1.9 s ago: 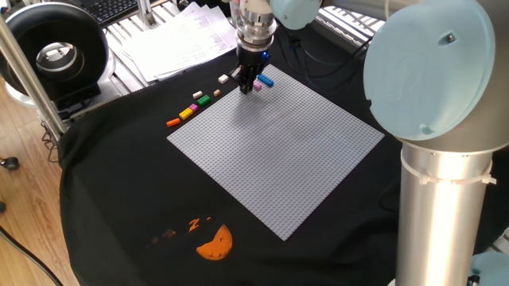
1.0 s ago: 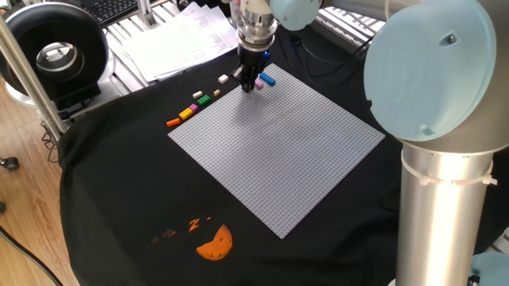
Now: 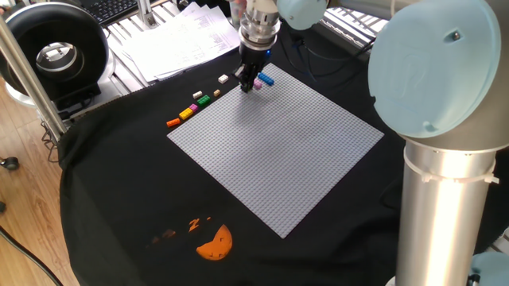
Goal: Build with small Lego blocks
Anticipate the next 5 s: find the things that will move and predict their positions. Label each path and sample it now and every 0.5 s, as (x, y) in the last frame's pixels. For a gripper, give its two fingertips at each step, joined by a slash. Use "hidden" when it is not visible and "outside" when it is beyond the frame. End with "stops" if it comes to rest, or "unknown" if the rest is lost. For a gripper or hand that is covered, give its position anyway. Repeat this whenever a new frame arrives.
blue brick: (266, 79) (272, 76) (270, 77) (274, 75) stops
gripper: (237, 92)/(257, 77) (238, 93)/(255, 79) (242, 92)/(249, 86) (246, 89)/(247, 89) (245, 89)/(246, 88) (245, 88)/(246, 88) (246, 88)/(247, 87) (245, 86)/(245, 86) (243, 87)/(244, 87) (245, 89)/(245, 88) (247, 89)/(248, 89)

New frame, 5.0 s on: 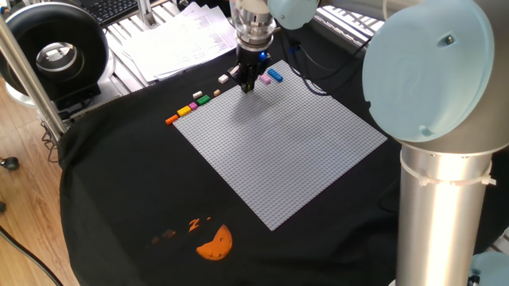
gripper: (247, 89)/(248, 89) (248, 89)/(249, 89) (248, 89)/(248, 89) (248, 88)/(248, 88) (246, 89)/(247, 89) (245, 89)/(246, 88) (246, 89)/(246, 88) (245, 89)/(245, 89) (241, 91)/(250, 86) (236, 92)/(252, 83) (244, 89)/(244, 89)

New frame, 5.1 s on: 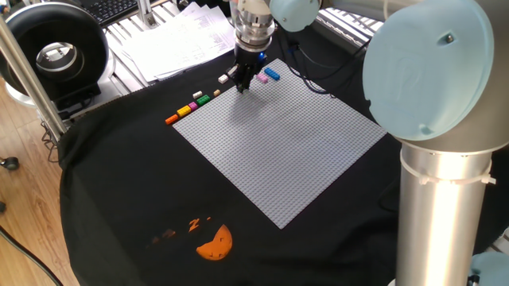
gripper: (245, 90)/(245, 89) (245, 89)/(249, 87) (242, 90)/(250, 85) (241, 89)/(248, 85) (241, 88)/(249, 84) (241, 88)/(248, 84) (241, 89)/(247, 85) (243, 88)/(245, 87) (244, 88)/(245, 88) (244, 88)/(245, 88) (238, 89)/(253, 80)

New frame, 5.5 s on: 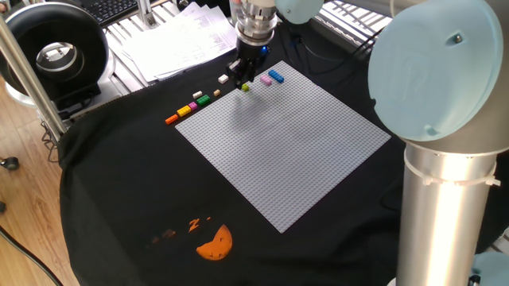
gripper: (238, 87)/(249, 81) (242, 81)/(248, 77) (245, 74)/(250, 70) (246, 72)/(251, 68) (247, 71)/(251, 68) (247, 70)/(251, 68) (248, 70)/(250, 68) (247, 71)/(250, 69) (239, 73)/(244, 69) (230, 74)/(236, 67) (231, 69)/(233, 61)

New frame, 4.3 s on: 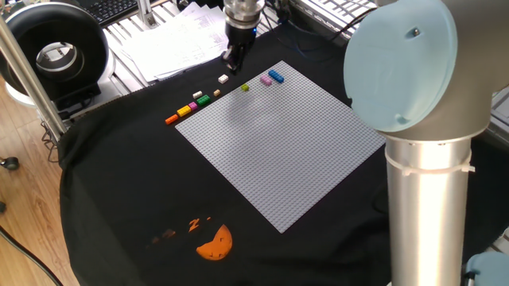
gripper: (233, 74)/(238, 69) (232, 70)/(235, 62) (229, 70)/(230, 62) (226, 71)/(231, 63) (221, 75)/(231, 68) (218, 79)/(230, 73) (219, 81)/(230, 75) stops

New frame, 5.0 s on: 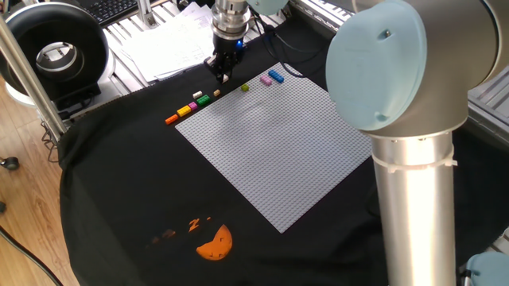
white brick: (224, 79) (226, 78) (230, 78) (235, 81) (248, 84) (253, 86) (257, 87) stops
gripper: (220, 81)/(227, 77) (223, 80)/(229, 77) (226, 80)/(232, 77) (234, 83)/(238, 80) (245, 85)/(249, 83) (256, 87)/(260, 84) (259, 89)/(263, 86) stops

